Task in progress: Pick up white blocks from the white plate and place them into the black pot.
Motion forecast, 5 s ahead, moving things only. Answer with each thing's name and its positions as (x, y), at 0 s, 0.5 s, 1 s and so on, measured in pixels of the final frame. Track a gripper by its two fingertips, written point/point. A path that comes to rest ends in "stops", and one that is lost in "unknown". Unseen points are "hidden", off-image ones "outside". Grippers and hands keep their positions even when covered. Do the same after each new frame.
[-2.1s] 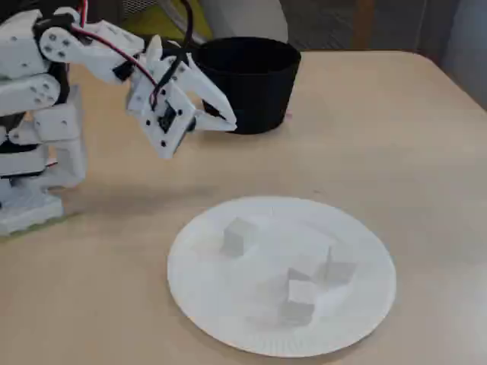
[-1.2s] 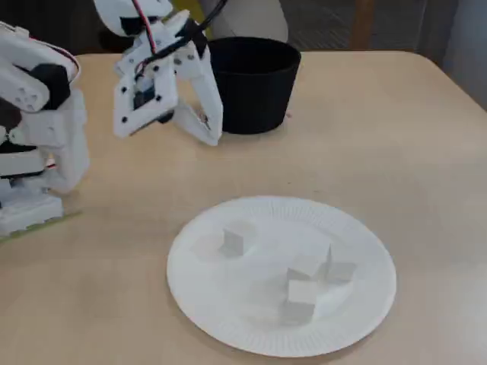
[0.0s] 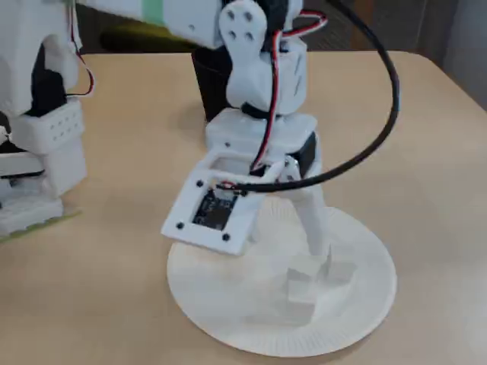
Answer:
white block: (304, 271) (330, 229) (357, 186) (377, 151) hidden (266, 53) hidden hidden hidden hidden hidden
gripper: (257, 242)/(312, 257) (274, 260)/(329, 275) (307, 280)/(326, 284) (381, 79)/(400, 66) (255, 19)/(262, 7) (252, 40)/(270, 14) (254, 49)/(254, 49) (268, 146)/(268, 146) (285, 219)/(362, 220) (315, 245)/(386, 246) (305, 259)/(366, 264)

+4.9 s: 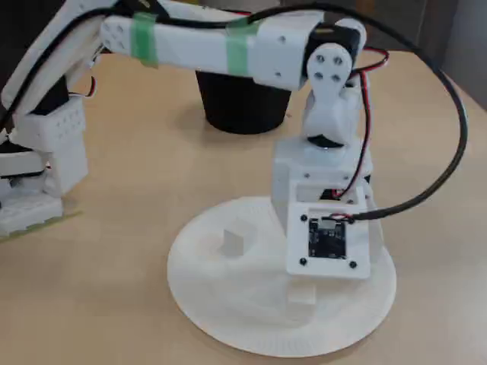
gripper: (303, 256)/(368, 260) (323, 263)/(342, 265) (425, 109)/(446, 98) outside (231, 24)/(241, 17) (226, 42)/(250, 25) (262, 51)/(262, 51) (243, 149)/(244, 149) (237, 243)/(293, 241) (256, 282)/(322, 284) (268, 303)/(325, 307)

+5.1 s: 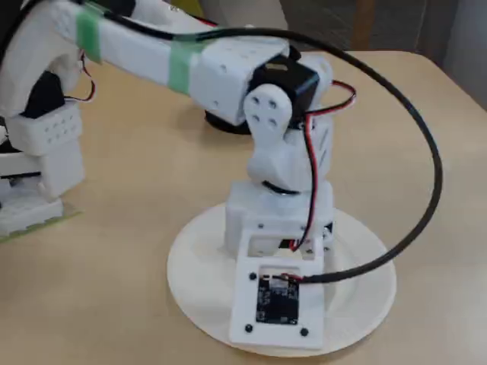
white block: hidden hidden (370, 18) hidden (229, 10) hidden hidden hidden hidden hidden hidden
gripper: (270, 306)/(319, 310) (296, 297)/(317, 298) (370, 41)/(388, 26) (235, 2)/outside (237, 30)/(243, 18) (243, 45)/(270, 2) (255, 99)/(255, 99) (189, 172)/(191, 173) (177, 194)/(234, 227) (189, 211)/(246, 239) (217, 239)/(248, 252)

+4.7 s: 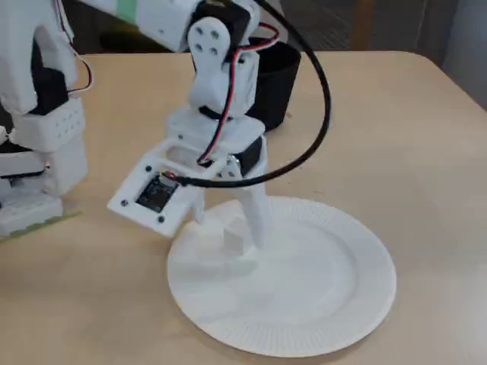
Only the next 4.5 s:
white block: (240, 236) hidden hidden hidden hidden (243, 42) hidden hidden hidden hidden
gripper: (193, 220)/(245, 246) (241, 248)/(257, 253) (380, 168)/(398, 158) outside (247, 8)/outside (236, 44)/(242, 32) (264, 24)/(264, 22) (211, 18)/(211, 18) (201, 130)/(201, 130) (194, 160)/(194, 160)

